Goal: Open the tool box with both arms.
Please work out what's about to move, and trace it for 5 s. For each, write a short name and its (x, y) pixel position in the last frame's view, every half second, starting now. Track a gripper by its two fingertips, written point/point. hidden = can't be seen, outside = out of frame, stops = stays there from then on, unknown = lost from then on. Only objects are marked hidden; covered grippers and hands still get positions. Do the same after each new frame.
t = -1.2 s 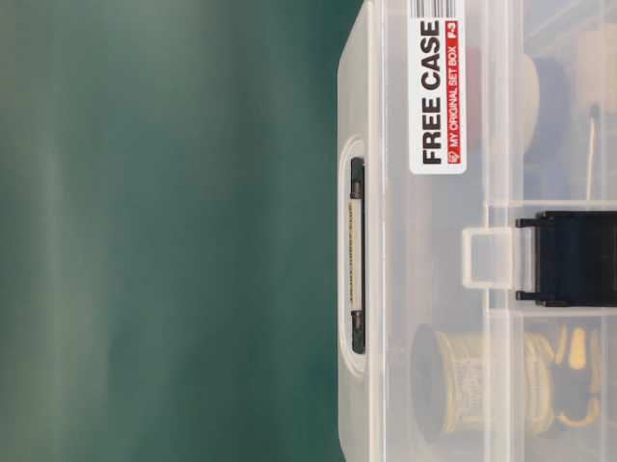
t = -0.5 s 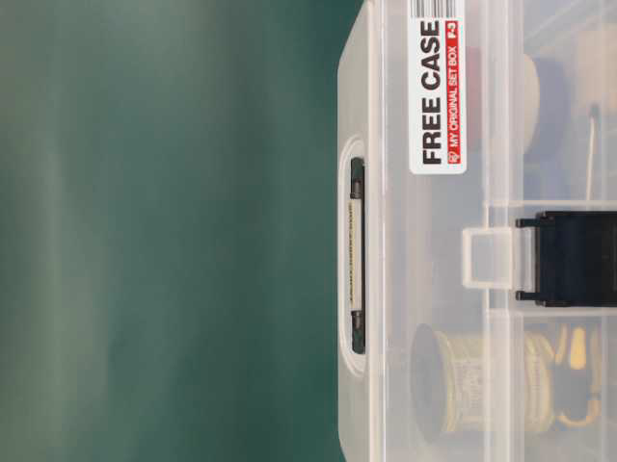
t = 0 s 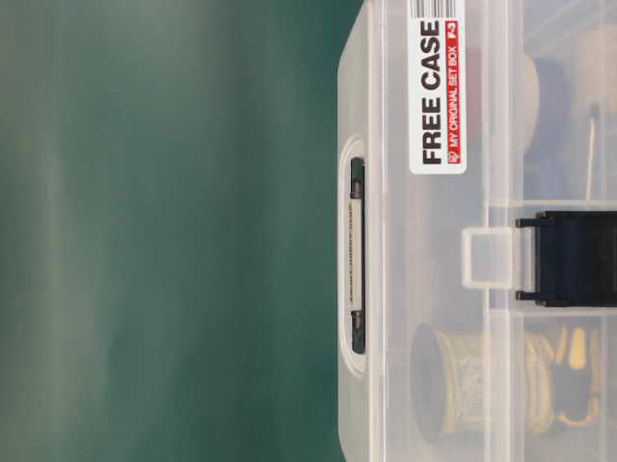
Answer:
clear plastic toolbox lid: (411, 252) (411, 251) (411, 251) (378, 251) (336, 249) (318, 248) (311, 248) (303, 247) (311, 249) (322, 250) (330, 251)
right gripper: outside outside outside outside outside outside outside (274, 35)/(96, 0) (286, 48)/(106, 1) (301, 64)/(118, 3) (311, 72)/(126, 6)

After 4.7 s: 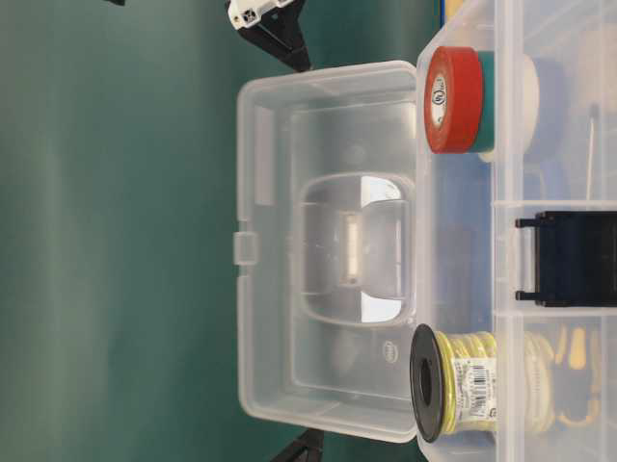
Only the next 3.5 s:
right gripper: (308, 70)/(123, 4) (313, 73)/(128, 7) (295, 21)/(126, 0) (318, 25)/(234, 4) (341, 29)/(343, 7) outside outside outside

